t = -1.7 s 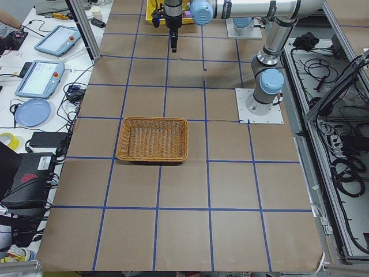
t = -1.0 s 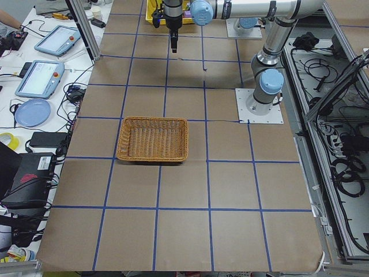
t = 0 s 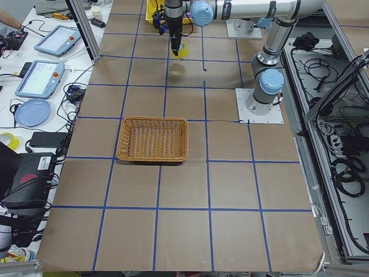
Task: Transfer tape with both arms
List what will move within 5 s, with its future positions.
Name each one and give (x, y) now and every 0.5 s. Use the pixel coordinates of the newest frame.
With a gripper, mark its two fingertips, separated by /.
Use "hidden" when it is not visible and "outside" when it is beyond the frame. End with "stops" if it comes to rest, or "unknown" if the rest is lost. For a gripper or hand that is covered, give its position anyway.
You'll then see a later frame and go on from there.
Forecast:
yellow tape roll: (179, 50) (180, 56) (181, 62) (182, 64) (182, 64) (182, 64) (182, 64) (181, 65) (179, 65) (177, 65) (174, 74)
right gripper: (175, 54)/(175, 51) (175, 54)/(175, 51) (175, 54)/(175, 51) (175, 55)/(175, 52) (175, 58)/(175, 55) (175, 62)/(176, 58) (176, 67)/(177, 62) (176, 71)/(177, 65) (176, 71)/(177, 66) (176, 71)/(176, 67) (173, 81)/(173, 76)

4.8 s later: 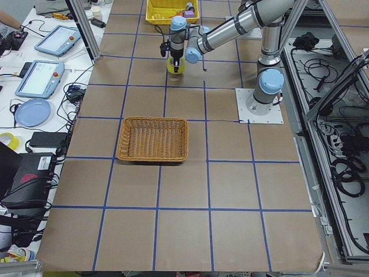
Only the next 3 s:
yellow tape roll: (176, 65) (170, 87) (165, 108) (162, 124) (159, 141) stops
right gripper: (176, 72)/(176, 68) (169, 94)/(169, 90) (162, 116)/(164, 111) (159, 132)/(160, 127) (155, 148)/(157, 144) (154, 126)/(156, 121) (154, 101)/(154, 96)

